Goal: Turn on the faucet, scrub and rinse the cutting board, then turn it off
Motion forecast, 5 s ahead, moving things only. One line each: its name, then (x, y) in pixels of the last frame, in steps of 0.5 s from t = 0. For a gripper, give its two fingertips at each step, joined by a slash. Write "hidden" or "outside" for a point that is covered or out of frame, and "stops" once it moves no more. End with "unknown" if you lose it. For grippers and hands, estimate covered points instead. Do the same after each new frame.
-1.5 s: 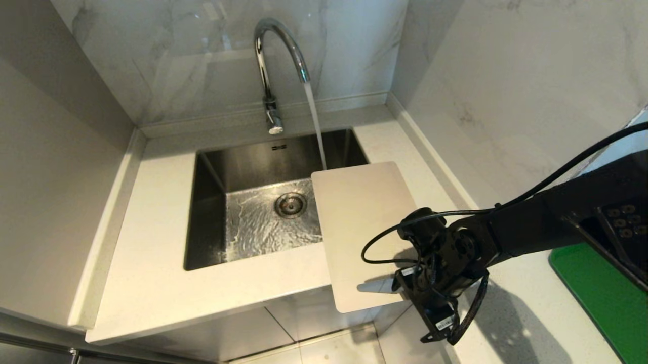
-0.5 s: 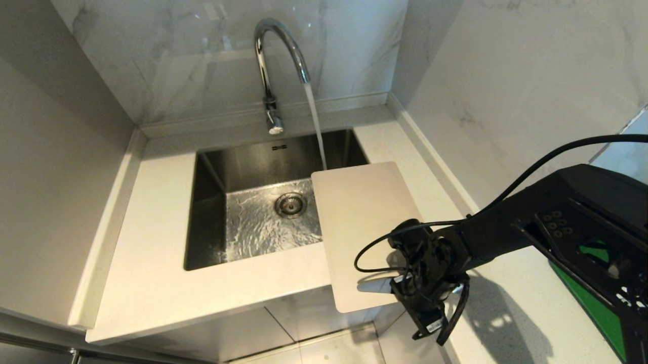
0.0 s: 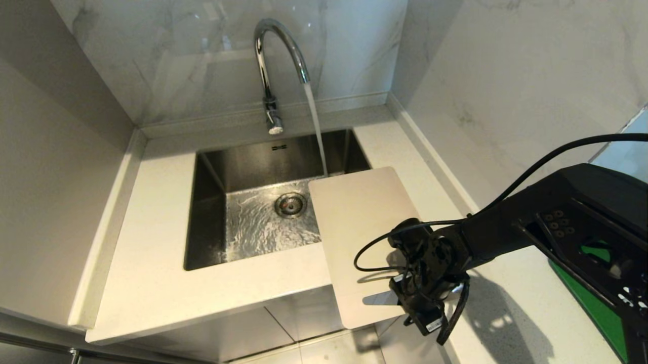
beige cutting board: (370, 243) (386, 248) (403, 253) (417, 246) (426, 218) (435, 198) (441, 210) (447, 222) (451, 216) (454, 217) (455, 211)
robot's right gripper: (401, 311)/(407, 321) (408, 302)/(414, 312) (443, 297)/(452, 307) (467, 279)/(476, 288) (478, 234)/(485, 240) (480, 179)/(487, 183) (477, 147)/(484, 149) (490, 177)/(497, 180) (495, 178)/(502, 182) (500, 181)/(507, 185) (501, 178)/(508, 182)

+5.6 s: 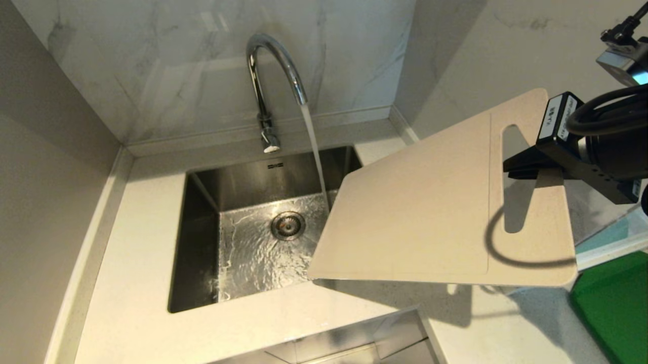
beige cutting board: (457, 203) (451, 206) (445, 208) (388, 201) (354, 212) (356, 213) (390, 211) (426, 218) (456, 236) (462, 266) (459, 266)
yellow and green sponge: hidden hidden hidden hidden hidden hidden hidden hidden (173, 168) (269, 179) (341, 229)
robot's left gripper: outside outside outside outside outside outside outside outside (163, 193)/(164, 193) (278, 188)/(278, 188) (349, 247)/(350, 248)
robot's right gripper: (503, 166)/(510, 170) (506, 166)/(512, 170) (495, 172)/(501, 176) (439, 170)/(444, 173) (395, 183)/(400, 186) (400, 185)/(405, 188) (439, 177)/(444, 181) (476, 173)/(483, 177) (502, 178)/(509, 182) (497, 200)/(505, 204) (493, 201)/(501, 205)

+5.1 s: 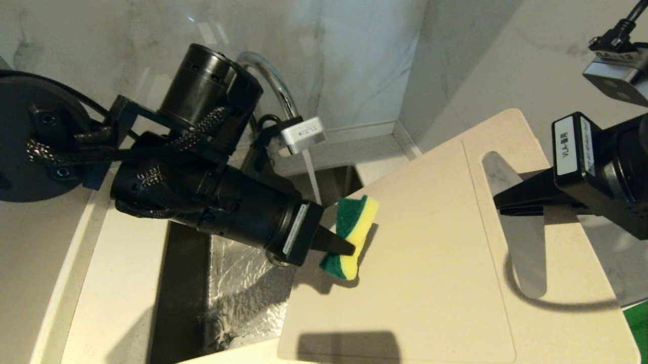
beige cutting board: (459, 265) (456, 256) (456, 252) (460, 250) (465, 251) (470, 259) (473, 270) (477, 280) (476, 283) (474, 282) (468, 274)
yellow and green sponge: (349, 238) (360, 275) (333, 314) (290, 339) (275, 327) (316, 229) (324, 241) (332, 253) (304, 261) (257, 267) (233, 252)
robot's left gripper: (354, 256)/(355, 256) (365, 291)/(366, 291) (335, 334)/(336, 334) (286, 363)/outside (271, 355)/(272, 356) (326, 244)/(327, 244) (365, 238)/(365, 238) (351, 264)/(352, 265) (292, 276)/(293, 277) (252, 295)/(253, 295) (227, 254)/(227, 255)

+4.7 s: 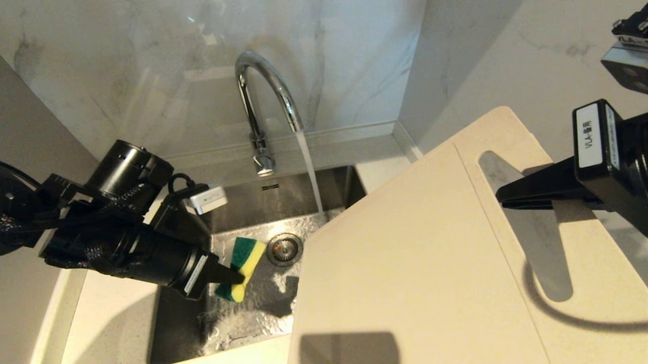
beige cutting board: (473, 282) (465, 270) (457, 258) (441, 239) (394, 206) (360, 204) (348, 196) (337, 189) (329, 185) (358, 208) (405, 215)
yellow and green sponge: (241, 269) (229, 243) (216, 217) (204, 196) (191, 191) (178, 187) (172, 193) (167, 199) (164, 202) (165, 202) (169, 202)
robot's left gripper: (242, 282)/(242, 283) (223, 244)/(224, 244) (217, 221)/(218, 221) (209, 208)/(210, 209) (194, 206)/(196, 206) (185, 203)/(186, 203) (175, 216)/(176, 216) stops
robot's right gripper: (497, 193)/(503, 196) (494, 194)/(500, 197) (489, 194)/(494, 197) (458, 169)/(463, 172) (413, 146)/(417, 149) (383, 155)/(386, 157) (375, 158)/(379, 160) (374, 142)/(376, 144) (373, 137)/(376, 141) (391, 156)/(395, 158) (434, 159)/(438, 162)

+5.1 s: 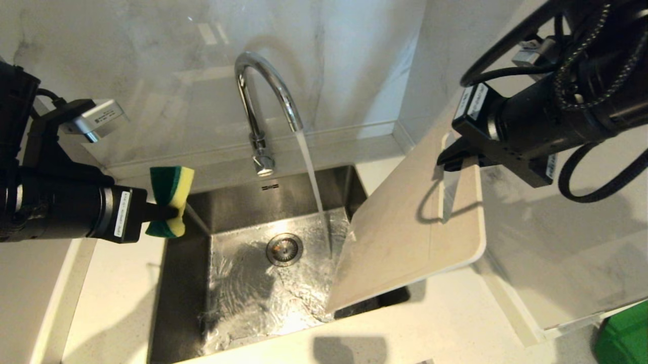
beige cutting board: (411, 215) (456, 233) (486, 237) (499, 225) (511, 223) (519, 285) (516, 309) (512, 330) (488, 360) (455, 363) (436, 346)
yellow and green sponge: (170, 202) (178, 204) (185, 208) (189, 212) (191, 214) stops
robot's left gripper: (178, 216)/(179, 217) (186, 220)/(187, 220) (192, 223)/(193, 223) (196, 227)/(197, 227) stops
robot's right gripper: (440, 160)/(445, 163) (486, 192)/(491, 195) (514, 193)/(519, 196) (526, 128)/(531, 133) (558, 160)/(563, 166) (578, 223)/(584, 228) (592, 289)/(598, 293) (588, 324)/(594, 326) outside outside outside

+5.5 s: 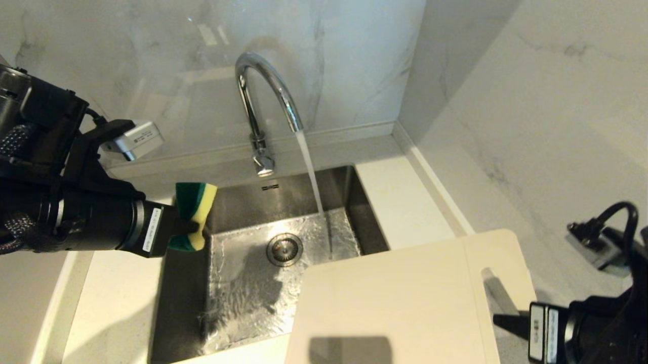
beige cutting board: (419, 328) (420, 347) (419, 363) (407, 363) (377, 363) (371, 342) (360, 336) stops
robot's right gripper: (498, 311)/(507, 313) (503, 306)/(510, 307) outside outside outside (463, 346)/(473, 347) (452, 339)/(486, 343) (442, 310)/(490, 318) (471, 310)/(479, 312) (516, 297)/(518, 297) outside

